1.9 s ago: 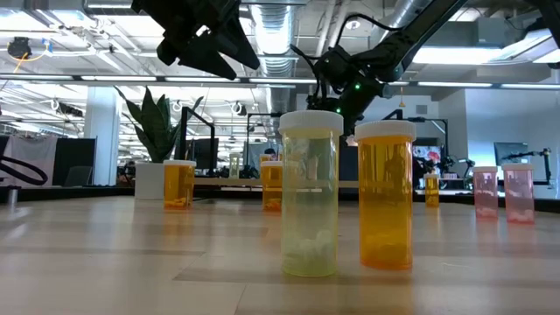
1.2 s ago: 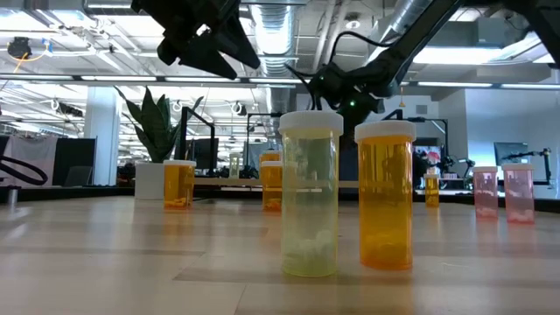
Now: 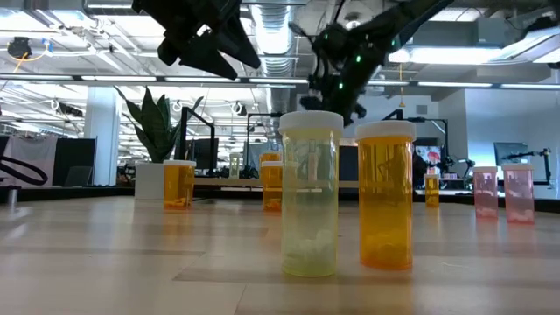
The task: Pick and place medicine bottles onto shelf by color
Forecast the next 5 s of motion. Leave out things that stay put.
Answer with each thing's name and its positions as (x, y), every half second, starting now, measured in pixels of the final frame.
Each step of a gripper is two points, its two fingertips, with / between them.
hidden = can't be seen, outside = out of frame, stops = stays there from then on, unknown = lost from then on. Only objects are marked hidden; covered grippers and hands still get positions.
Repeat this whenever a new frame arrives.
robot's left gripper: (237, 77)/(258, 67) (240, 82)/(257, 70) (174, 130)/(181, 123) (164, 139)/(176, 137) (184, 139)/(199, 132) (193, 136)/(211, 125) (191, 134)/(207, 124) (188, 131)/(203, 120) stops
robot's right gripper: (309, 136)/(322, 136) (339, 87)/(349, 91) (434, 80)/(434, 82) (492, 119)/(490, 110) (446, 128)/(456, 129) (441, 154)/(451, 155) (465, 143)/(472, 151) (523, 134)/(540, 143) (516, 156)/(531, 160) (507, 178)/(518, 179) (508, 182)/(515, 182)

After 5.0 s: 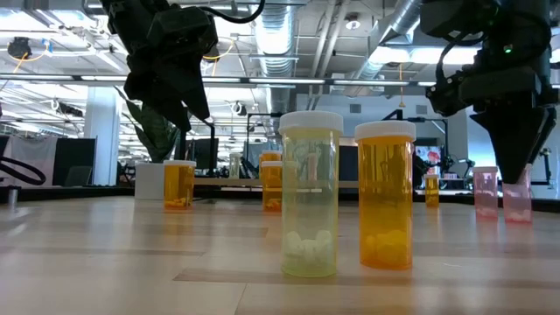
pink pill bottle: (517, 193) (499, 157) (378, 130) (338, 147) (320, 158) (316, 163) stops
robot's right gripper: (508, 182)/(515, 182) (491, 142)/(495, 148) (375, 115)/(377, 120) (338, 136)/(340, 137) (323, 156)/(324, 156) (319, 158)/(321, 157) (314, 157)/(315, 156) stops

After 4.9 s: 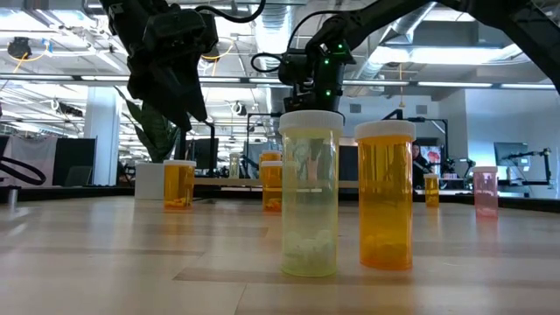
robot's left gripper: (190, 130)/(203, 121) (190, 130)/(203, 121) (190, 130)/(203, 121) (190, 130)/(203, 121) (190, 130)/(203, 121) (190, 130)/(203, 121) (191, 130)/(205, 121) (195, 128)/(212, 117) (192, 128)/(208, 118) (228, 110)/(241, 104) (268, 96)/(274, 98)
robot's right gripper: (316, 157)/(314, 156) (318, 158)/(315, 156) (318, 158)/(315, 156) (321, 158)/(317, 155) (339, 140)/(335, 138) (370, 106)/(369, 108) (458, 93)/(457, 97) (477, 126)/(473, 122) (485, 138)/(486, 134) (468, 138)/(474, 137) (462, 143)/(468, 140)

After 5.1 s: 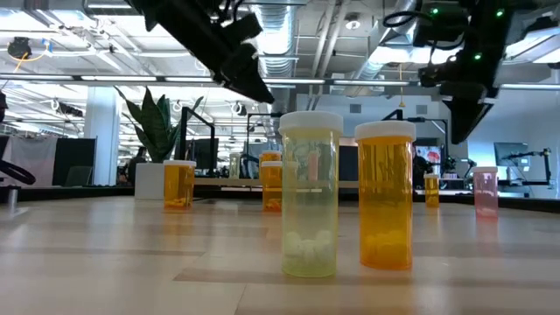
robot's left gripper: (264, 100)/(273, 102) (260, 109)/(268, 110) (266, 99)/(272, 102) (268, 125)/(276, 125) (278, 119)/(286, 118) (287, 145)/(296, 146) (283, 143)/(285, 146) (281, 148)/(284, 153) (275, 156)/(276, 161) stops
robot's right gripper: (452, 144)/(459, 141) (414, 100)/(419, 106) (430, 87)/(431, 96) (432, 92)/(435, 106) stops

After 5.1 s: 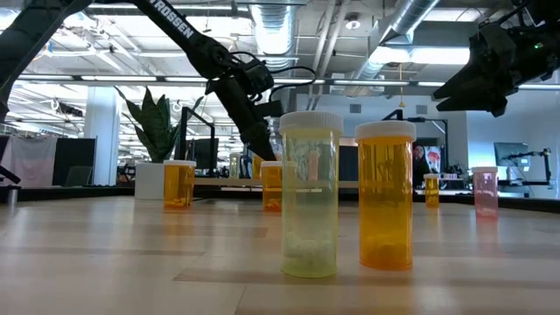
robot's left gripper: (275, 160)/(275, 164) (282, 156)/(282, 160) (287, 153)/(290, 155) (289, 155)/(293, 157) (288, 159)/(294, 160) (286, 159)/(293, 159) stops

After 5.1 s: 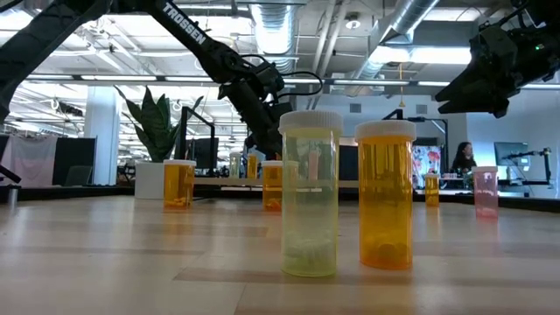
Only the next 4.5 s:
robot's left gripper: (285, 163)/(292, 162) (284, 163)/(291, 162) (283, 164)/(290, 163) (288, 154)/(297, 153) (279, 123)/(288, 117) (243, 114)/(255, 111) (253, 115)/(263, 109) (280, 142)/(293, 143) (278, 166)/(293, 173) (276, 181)/(290, 188)
robot's right gripper: (435, 99)/(438, 111) (435, 99)/(438, 111) (435, 99)/(438, 111) (435, 99)/(438, 111) (435, 99)/(438, 111) (435, 99)/(439, 112) (436, 102)/(440, 114) (438, 105)/(441, 117) (441, 111)/(444, 122) (443, 114)/(446, 124)

